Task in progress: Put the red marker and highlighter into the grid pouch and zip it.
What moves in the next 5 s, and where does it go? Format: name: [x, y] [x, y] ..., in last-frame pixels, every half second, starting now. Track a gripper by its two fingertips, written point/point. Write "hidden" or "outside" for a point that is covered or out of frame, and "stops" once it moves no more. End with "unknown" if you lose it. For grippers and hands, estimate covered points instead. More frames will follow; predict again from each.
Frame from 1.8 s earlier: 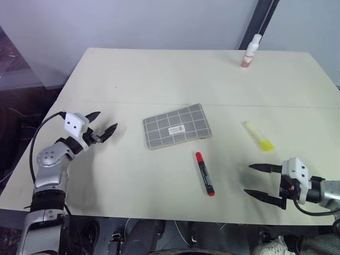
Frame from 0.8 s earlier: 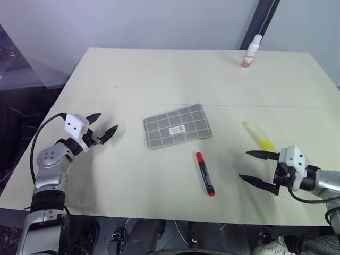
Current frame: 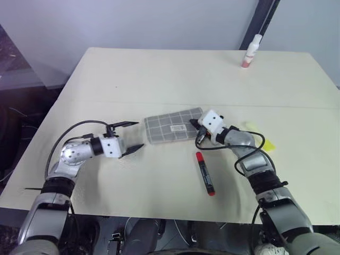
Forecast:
gray grid pouch: [176, 126] [176, 124] [176, 119] [177, 112] [177, 105] [178, 110] [179, 116] [173, 116] [169, 114] [170, 113] [171, 110]
yellow highlighter: [259, 137] [259, 137] [258, 136] [256, 135] [254, 134] [254, 134] [254, 134] [254, 134] [255, 134] [256, 133] [225, 131]
left gripper: [139, 123]/[144, 144] [152, 126]/[152, 134] [156, 123]/[154, 127] [154, 117]/[152, 122] [152, 111]/[150, 117] [155, 115]/[152, 121] [157, 119]/[155, 125] [152, 120]/[150, 126] [148, 119]/[146, 125] [149, 117]/[146, 123] [150, 115]/[148, 121]
right gripper: [190, 120]/[191, 124] [189, 122]/[191, 126] [193, 120]/[190, 124] [199, 114]/[189, 119] [205, 109]/[189, 113] [183, 119]/[173, 121] [162, 128]/[158, 130] [175, 125]/[165, 137] [213, 120]/[198, 134] [249, 131]/[237, 137] [231, 131]/[222, 137]

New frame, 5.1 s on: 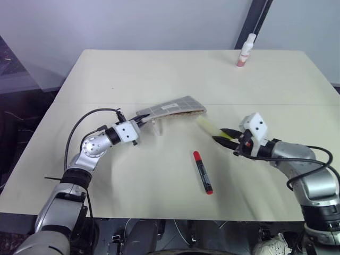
gray grid pouch: [172, 109] [173, 111] [184, 120] [177, 119] [169, 117] [169, 117] [171, 118] [177, 121] [182, 126] [189, 127] [194, 129]
yellow highlighter: [215, 130] [205, 125] [193, 124] hidden hidden hidden hidden hidden hidden hidden hidden
red and black marker: [205, 174] [205, 174] [205, 174] [205, 174] [205, 174] [207, 173] [214, 157] [206, 137] [191, 132] [193, 125] hidden
left gripper: [150, 114]/[148, 121] [152, 115]/[149, 122] [167, 120]/[163, 125] [157, 120]/[154, 126] [147, 121]/[144, 127] [147, 121]/[144, 127] [148, 122]/[146, 128] [157, 124]/[153, 130] [164, 126]/[161, 132] [166, 125]/[164, 131] [172, 124]/[168, 130]
right gripper: [220, 129]/[212, 137] [211, 124]/[204, 131] [191, 124]/[189, 128] [200, 129]/[193, 143] [211, 154]/[199, 173] [208, 162]/[201, 173] [210, 152]/[207, 157] [198, 132]/[197, 136] [179, 127]/[179, 131] [195, 115]/[186, 136] [187, 130]/[175, 147]

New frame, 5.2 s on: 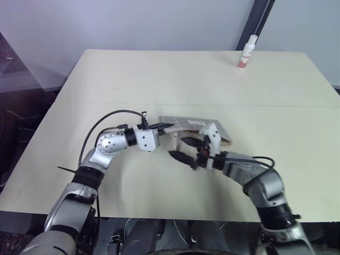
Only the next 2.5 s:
gray grid pouch: [195, 130] [194, 129] [189, 125] [189, 126] [186, 127] [183, 128]
left gripper: [174, 124]/[170, 130] [173, 126]/[168, 131] [165, 126]/[161, 132] [162, 119]/[164, 133] [138, 109]/[151, 129] [109, 108]/[126, 122]
right gripper: [180, 139]/[168, 151] [172, 135]/[170, 137] [218, 135]/[216, 137] [227, 138]/[221, 146] [234, 142]/[222, 161] [232, 143]/[222, 166]

